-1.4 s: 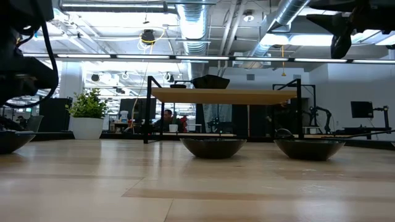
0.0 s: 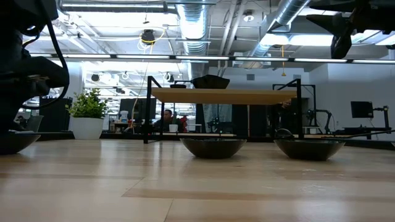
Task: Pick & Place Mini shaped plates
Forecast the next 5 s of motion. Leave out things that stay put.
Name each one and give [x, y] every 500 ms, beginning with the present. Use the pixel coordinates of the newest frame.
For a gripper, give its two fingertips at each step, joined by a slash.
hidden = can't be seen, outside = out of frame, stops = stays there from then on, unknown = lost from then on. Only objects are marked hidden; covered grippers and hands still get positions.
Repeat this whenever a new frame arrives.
black mini plate: [9, 143] [57, 112] [105, 81] [153, 49] [192, 37] [194, 35] [195, 34] [197, 31] [199, 28] [201, 27] [203, 26]
robot's left gripper: outside outside [61, 96]/[62, 96] [139, 52]/[139, 52] [177, 38]/[177, 38] [180, 36]/[180, 36] [181, 35]/[181, 35] [183, 33]/[183, 33] [185, 30]/[185, 30] [185, 30]/[185, 30] [186, 27]/[188, 25]
robot's right gripper: [308, 8]/[305, 17] [308, 8]/[305, 17] [309, 1]/[306, 11] outside outside [214, 4]/[216, 7] [206, 14]/[208, 17] [206, 18]/[208, 20] [205, 17]/[207, 19] stops

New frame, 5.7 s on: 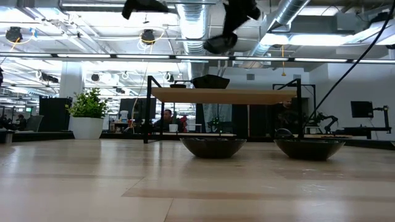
black mini plate: [220, 43] [241, 57] [252, 47] [253, 65] [255, 72] [253, 83] [255, 86] stops
robot's left gripper: [169, 11]/outside [156, 27]/[163, 15] [153, 42]/[159, 31] [150, 32]/[156, 20] [150, 31]/[155, 20] [138, 18]/[140, 5] [132, 23]/[132, 9] stops
robot's right gripper: [223, 36]/[223, 36] [247, 54]/[247, 54] [260, 44]/[260, 44] [259, 64]/[259, 64] [260, 71]/[260, 71] [259, 83]/[259, 83] [262, 88]/[262, 88] [261, 92]/[261, 92] [260, 90]/[263, 92] [270, 57]/[274, 60] [324, 18]/[327, 25]

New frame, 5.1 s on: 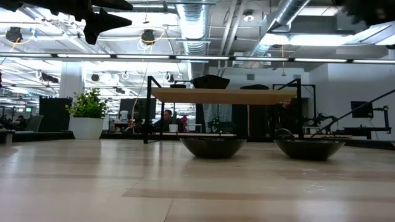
black mini plate: hidden hidden hidden hidden hidden hidden [393, 148] [390, 148] [387, 150] [388, 141] [342, 72]
robot's right gripper: [343, 20]/[347, 27] outside outside outside outside outside outside outside outside outside [379, 67]/[379, 67]

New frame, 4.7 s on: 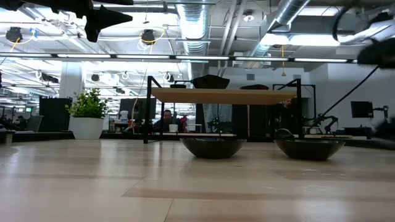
black mini plate: [390, 130] [318, 43] [285, 17] [267, 23] [254, 43] [248, 64] [251, 74] [253, 83] [254, 84] stops
robot's right gripper: outside [338, 44]/[338, 44] [297, 17]/[297, 17] [275, 18]/[275, 18] [263, 44]/[263, 44] [256, 66]/[256, 66] [266, 77]/[266, 77] [263, 82]/[263, 82] [266, 85]/[266, 85] [265, 85]/[265, 85] [264, 76]/[269, 79]

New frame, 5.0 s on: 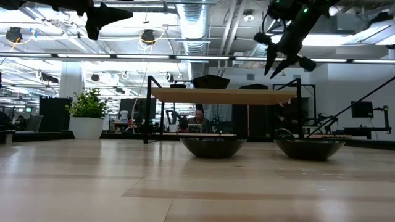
robot's left gripper: [133, 14]/outside [133, 14]/outside [133, 14]/outside outside [141, 1]/outside [13, 57]/[27, 42] outside outside outside outside outside
robot's right gripper: [264, 76]/[269, 79] [264, 44]/[268, 47] [276, 6]/[278, 12] outside outside outside outside [319, 3]/[316, 10] [317, 21]/[314, 27] [317, 22]/[314, 28] [317, 25]/[315, 32]

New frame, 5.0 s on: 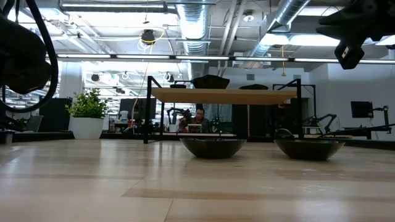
black mini plate: hidden [1, 141] [90, 57] [149, 22] [188, 19] [211, 18] [210, 20] [209, 22] [209, 23] [211, 22] [229, 34]
robot's left gripper: outside outside [16, 77]/[16, 76] [178, 18]/[178, 18] [198, 27]/[199, 27] [198, 26]/[198, 25] [198, 27]/[198, 27] [198, 27]/[198, 27] [197, 29]/[197, 28] [197, 26]/[198, 23] [179, 8]/outside
robot's right gripper: [317, 25]/[315, 32] [317, 26]/[315, 32] [316, 18]/[314, 25] outside outside outside outside/[222, 0] [215, 11]/[219, 13] [216, 12]/[217, 13] [216, 13]/[216, 13] [236, 29]/[236, 29]

